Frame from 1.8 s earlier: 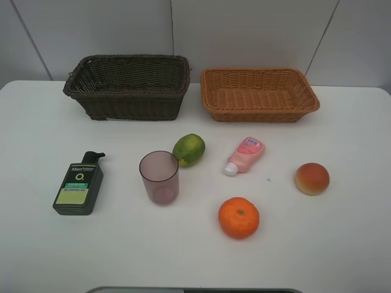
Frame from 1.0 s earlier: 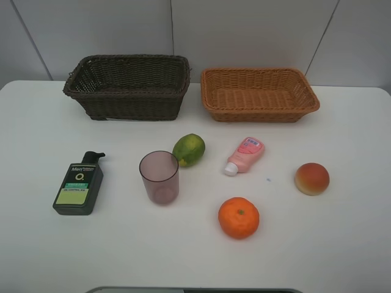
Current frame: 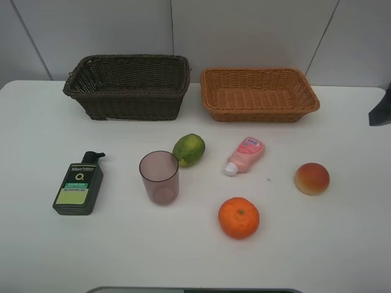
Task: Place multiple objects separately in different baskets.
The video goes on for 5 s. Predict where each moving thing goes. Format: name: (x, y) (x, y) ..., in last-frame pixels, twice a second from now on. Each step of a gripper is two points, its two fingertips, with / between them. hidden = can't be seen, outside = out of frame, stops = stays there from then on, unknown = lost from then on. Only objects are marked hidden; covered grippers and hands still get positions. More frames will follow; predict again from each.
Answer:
round bread bun: (312, 179) (312, 179) (312, 179) (312, 179) (312, 179) (311, 178) (311, 169) (306, 113) (272, 85) (251, 89) (248, 96)
black robot gripper: (370, 125)/(390, 136) (326, 153)/(374, 163) (304, 164)/(350, 175) (291, 170)/(336, 181) (289, 180)/(329, 189) (293, 181)/(326, 188) (293, 172)/(326, 178) (289, 119)/(322, 118) (257, 90)/(287, 87) (238, 93)/(264, 90) (234, 95)/(266, 91)

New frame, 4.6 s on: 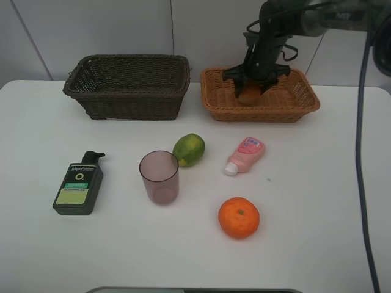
black robot gripper: (236, 97)/(261, 93) (233, 95)/(267, 91) (233, 100)/(273, 94) (235, 132)/(278, 119) (239, 195)/(277, 170) (241, 240)/(261, 209) (238, 247)/(252, 209) (238, 252)/(246, 211) (237, 252)/(245, 211) (237, 250)/(244, 213) (238, 249)/(245, 213)

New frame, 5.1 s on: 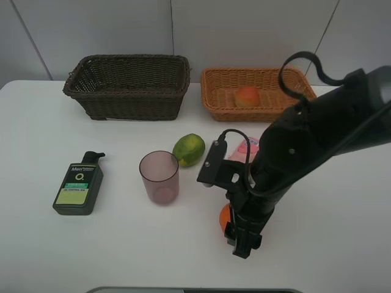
round bread bun: (247, 97) hidden (247, 97) (247, 97) (245, 95) (231, 85) (220, 83) stops
orange: (240, 220) (239, 159) (264, 90) (274, 89) (278, 87) (278, 92) (274, 100) stops
black robot gripper: (239, 249)/(246, 213) (221, 173)/(254, 155) (244, 94)/(284, 93) (256, 93)/(291, 94) (261, 90)/(293, 91) (256, 91)/(292, 92) (228, 100)/(267, 100) (196, 108)/(238, 109) (182, 129)/(223, 131) (176, 143)/(216, 146) (177, 152)/(209, 156)

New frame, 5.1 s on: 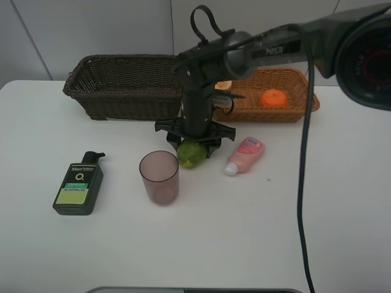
green mango: (192, 151) (192, 151) (196, 140) (229, 101) (250, 78) (245, 75) (246, 85) (266, 86) stops
black robot gripper: (178, 154)/(208, 157) (178, 154)/(208, 157) (181, 144)/(212, 145) (212, 107)/(246, 103) (235, 80)/(265, 76) (230, 77)/(260, 74) (230, 86)/(259, 83) (227, 87)/(260, 86) (239, 102)/(276, 106) (244, 127)/(282, 139) (235, 133)/(270, 149)

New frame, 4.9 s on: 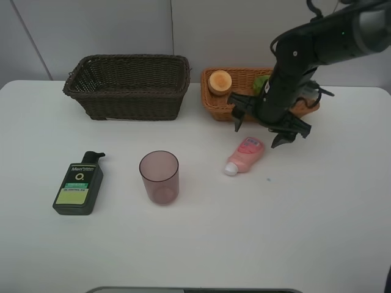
pink bottle with white cap: (245, 156) (245, 156) (245, 156) (246, 156) (246, 156) (250, 144) (219, 101) (188, 50) (156, 35) (154, 65) (155, 79)
black robot gripper: (236, 131)/(272, 148) (230, 137)/(266, 152) (233, 148)/(268, 160) (236, 151)/(263, 161) (237, 151)/(262, 160) (236, 138)/(264, 139) (206, 94)/(235, 96) (175, 41)/(203, 46) (146, 26)/(173, 28) (145, 59)/(169, 59) (146, 72)/(170, 72)

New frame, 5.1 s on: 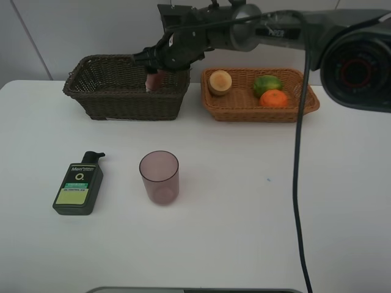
pink bottle with white cap: (155, 81) (168, 88) stops
black robot gripper: (147, 73)/(170, 73) (144, 66)/(180, 64) (178, 63)/(215, 65) (276, 88)/(322, 89) (331, 93)/(388, 96) outside outside outside outside outside outside

